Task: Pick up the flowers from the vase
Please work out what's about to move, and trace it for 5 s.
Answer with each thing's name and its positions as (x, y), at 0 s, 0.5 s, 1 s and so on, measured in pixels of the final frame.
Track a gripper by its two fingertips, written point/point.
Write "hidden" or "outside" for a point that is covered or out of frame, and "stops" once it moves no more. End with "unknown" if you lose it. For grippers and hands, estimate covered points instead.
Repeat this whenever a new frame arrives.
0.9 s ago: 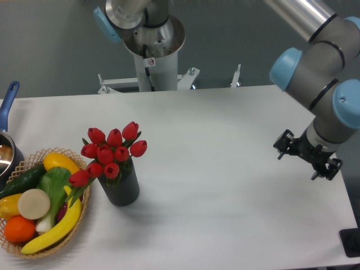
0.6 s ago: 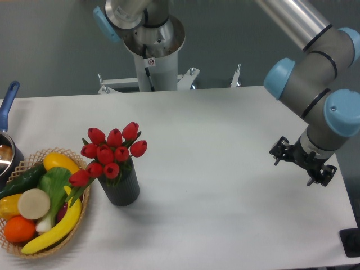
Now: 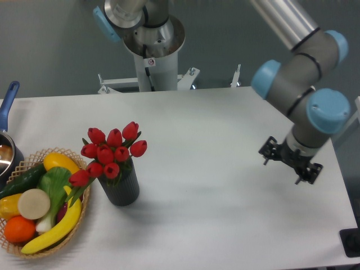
red tulip bouquet: (110, 157) (110, 157) (110, 157) (110, 157) (110, 157) (110, 157) (108, 157) (104, 157) (104, 155) (106, 151) (115, 144)
gripper: (295, 181)/(266, 163) (268, 174)/(240, 158) (218, 164)/(191, 145) (178, 150)/(152, 128) (152, 163)/(129, 138) (139, 172)/(118, 144) (125, 171)/(108, 146) (114, 163)/(110, 156) (113, 158)/(112, 156) (114, 152)/(113, 150) (120, 148)/(119, 146)

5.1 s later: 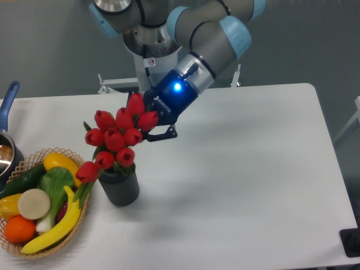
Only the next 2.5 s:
red tulip bouquet: (117, 142) (140, 132) (155, 128) (222, 135) (256, 154) (245, 164)
gripper: (123, 146)/(121, 144) (141, 136)/(139, 134) (152, 133)/(150, 131) (216, 139)/(214, 138) (254, 147)/(251, 147) (253, 151)/(250, 151)

